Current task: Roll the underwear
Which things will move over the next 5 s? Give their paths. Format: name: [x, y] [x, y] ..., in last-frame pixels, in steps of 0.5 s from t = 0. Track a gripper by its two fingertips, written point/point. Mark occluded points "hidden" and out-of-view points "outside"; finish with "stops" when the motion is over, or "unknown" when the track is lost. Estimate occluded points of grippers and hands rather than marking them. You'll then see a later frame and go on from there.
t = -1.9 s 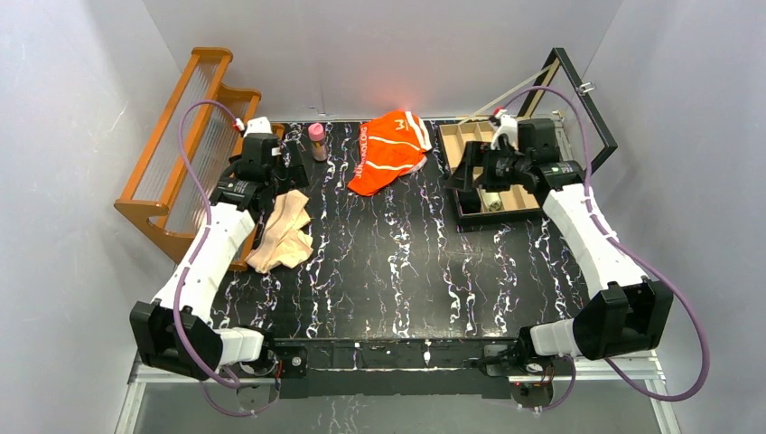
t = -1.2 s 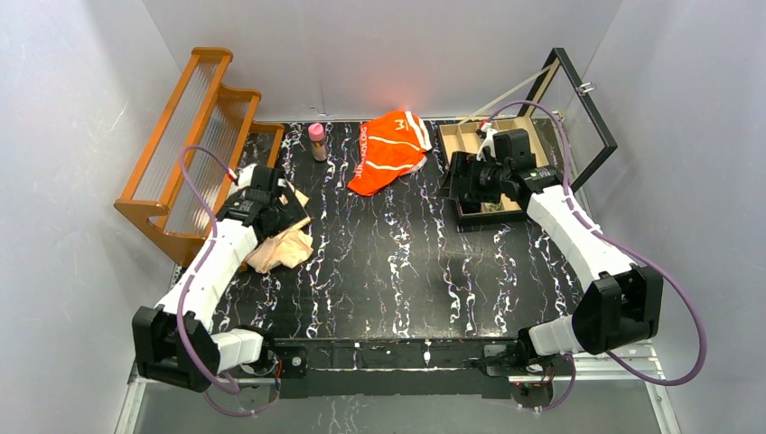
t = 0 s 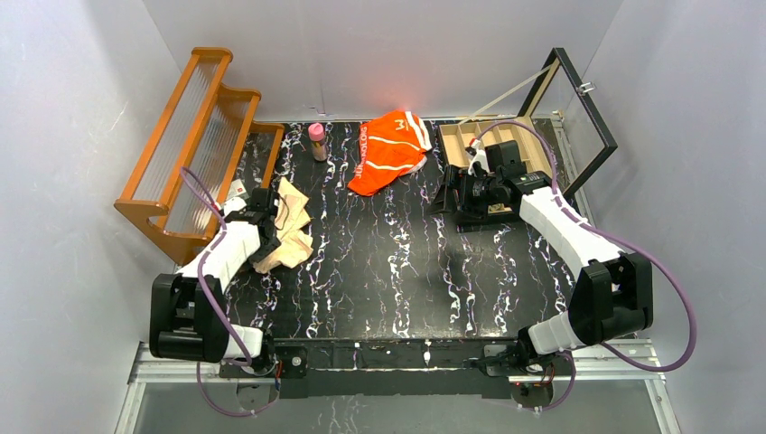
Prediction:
beige underwear: [281, 230] [320, 241] [359, 253] [409, 265] [393, 264] [377, 263] [367, 263] [366, 263] [366, 264] [368, 270] [370, 278]
robot's left gripper: [249, 264]/[263, 253] [266, 260]/[266, 260] [327, 218]/[327, 218] [426, 219]/[426, 219] [325, 261]/[347, 258] [277, 254]/[305, 237] [271, 257]/[294, 237] [260, 257]/[284, 235] [255, 262]/[279, 240] [236, 253]/[260, 230] [263, 244]/[288, 225]
robot's right gripper: [427, 210]/[452, 218] [429, 213]/[455, 221] [430, 207]/[455, 215] [445, 188]/[474, 197] [435, 211]/[461, 221] [379, 237]/[399, 237] [318, 256]/[339, 247] [314, 254]/[320, 250] [317, 254]/[319, 253] [320, 236]/[320, 236] [410, 249]/[432, 253]

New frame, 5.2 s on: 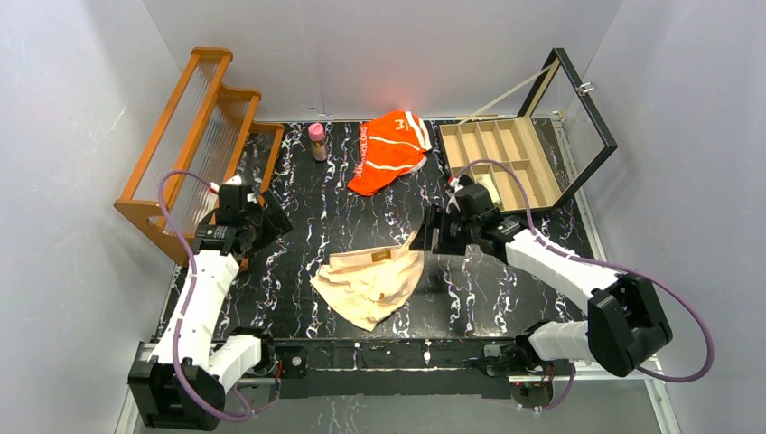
beige underwear: [371, 282] [371, 282] [371, 282] [370, 278] [363, 266] [350, 245] [353, 279] [373, 265] [373, 257] stops
robot's left gripper: [265, 243]/[290, 226] [306, 244]/[332, 237] [322, 248]/[344, 244] [335, 248]/[347, 245] [341, 245]/[341, 245] [318, 218]/[318, 218] [277, 223]/[277, 223] [312, 235]/[312, 235] [301, 218]/[317, 214] [293, 258]/[314, 248] [291, 289]/[309, 276]
robot's right gripper: [410, 246]/[432, 250] [404, 233]/[424, 239] [400, 234]/[416, 239] [408, 234]/[421, 236] [413, 233]/[414, 233] [410, 223]/[411, 223] [412, 250]/[412, 250] [419, 233]/[420, 234] [413, 192]/[432, 191] [407, 221]/[418, 222] [396, 207]/[408, 208]

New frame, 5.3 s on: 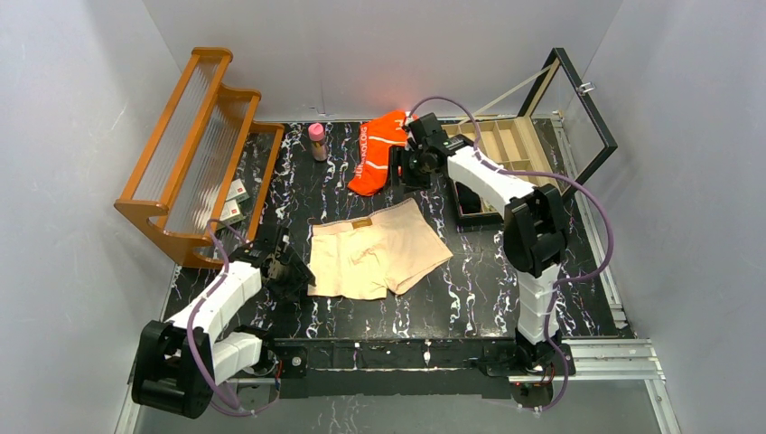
robot's left gripper: [300, 297]/[313, 285] [309, 293]/[313, 289] [312, 290]/[312, 290] [312, 290]/[312, 290] [312, 290]/[312, 290] [312, 291]/[312, 291] [311, 290]/[311, 290] [310, 290]/[310, 290] [304, 273]/[304, 273] [303, 283]/[303, 283] [303, 284]/[303, 284]
robot's right gripper: [383, 190]/[403, 192] [339, 213]/[356, 209] [307, 222]/[323, 217] [299, 238]/[315, 232] [306, 229]/[316, 225] [307, 227]/[318, 222] [307, 229]/[319, 225] [311, 225]/[315, 224] [309, 205]/[325, 203] [298, 215]/[308, 213] [301, 226]/[311, 223]

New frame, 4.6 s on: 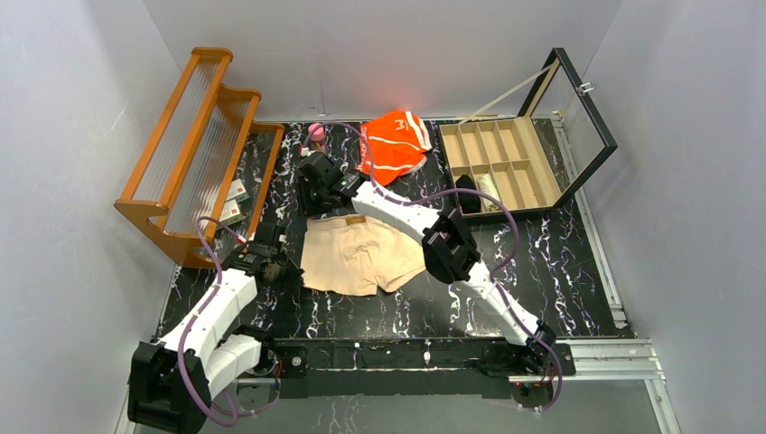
beige underwear: [367, 249] [367, 249] [365, 249] [365, 249] [363, 240] [376, 238] [388, 237] [388, 240] stops
robot's left gripper: [303, 282]/[303, 282] [303, 284]/[303, 284] [303, 287]/[303, 287] [304, 285]/[304, 285] [316, 247]/[316, 247] [361, 241]/[361, 241] [397, 250]/[397, 250] [415, 250]/[415, 250] [391, 246]/[411, 241] [335, 273]/[358, 266] [351, 277]/[355, 275]
robot's right gripper: [298, 214]/[308, 212] [301, 226]/[311, 223] [305, 224]/[309, 222] [305, 221]/[305, 221] [320, 183]/[320, 183] [368, 195]/[368, 195] [399, 189]/[399, 189] [408, 193]/[411, 194] [411, 190]/[425, 194] [400, 206]/[408, 208] [399, 198]/[408, 200]

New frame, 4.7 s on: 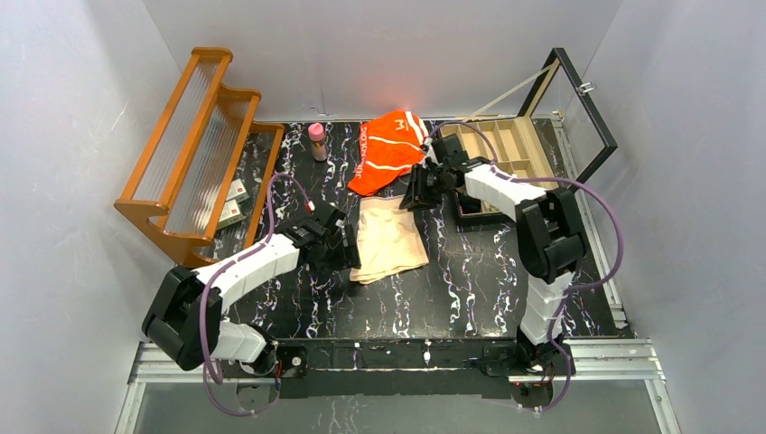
beige underwear: [388, 240] [384, 245] [380, 250] [376, 255] [375, 257] [375, 257] [378, 260] [381, 263] [380, 262] [376, 258] [374, 256]
robot's left gripper: [335, 272]/[358, 265] [350, 277]/[356, 275] [345, 286]/[345, 286] [322, 289]/[344, 282] [337, 226]/[360, 219] [348, 221]/[366, 217] [353, 221]/[354, 221] [348, 223]/[361, 222] [351, 218]/[363, 216] [358, 263]/[365, 263] [354, 252]/[364, 252]
robot's right gripper: [401, 206]/[408, 208] [399, 198]/[408, 200] [398, 189]/[413, 192] [397, 250]/[406, 252] [387, 262]/[393, 263] [390, 269]/[396, 270] [402, 278]/[405, 278] [391, 263]/[400, 264] [383, 222]/[386, 222] [392, 222]/[395, 222] [383, 216]/[389, 216]

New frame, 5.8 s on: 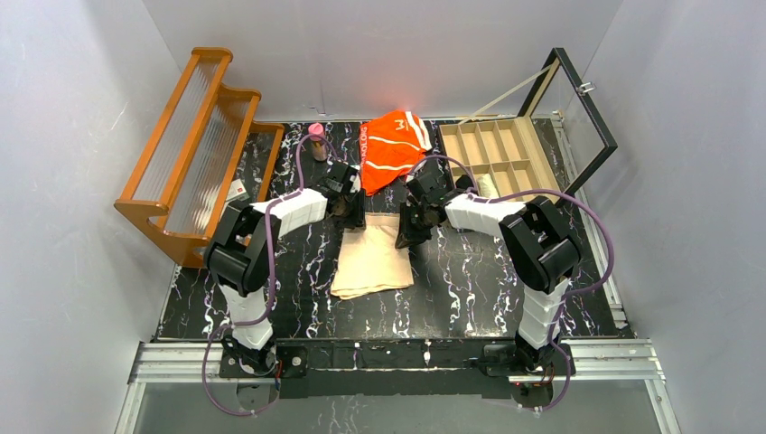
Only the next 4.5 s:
beige underwear: [373, 255] [373, 254] [373, 253] [374, 253] [375, 250] [376, 248] [379, 247] [382, 247] stops
robot's left gripper: [356, 226]/[364, 225] [357, 225]/[369, 224] [351, 239]/[363, 238] [348, 240]/[360, 239] [336, 256]/[351, 253] [331, 271]/[347, 268] [332, 272]/[347, 268] [333, 274]/[347, 271] [365, 286]/[375, 284] [354, 289]/[374, 287]
robot's right gripper: [397, 245]/[399, 246] [381, 215]/[384, 215] [376, 214]/[382, 214] [375, 203]/[379, 203] [385, 220]/[391, 220] [401, 207]/[414, 210] [399, 220]/[413, 225] [396, 215]/[402, 217] [394, 207]/[395, 207] [398, 205]/[410, 206]

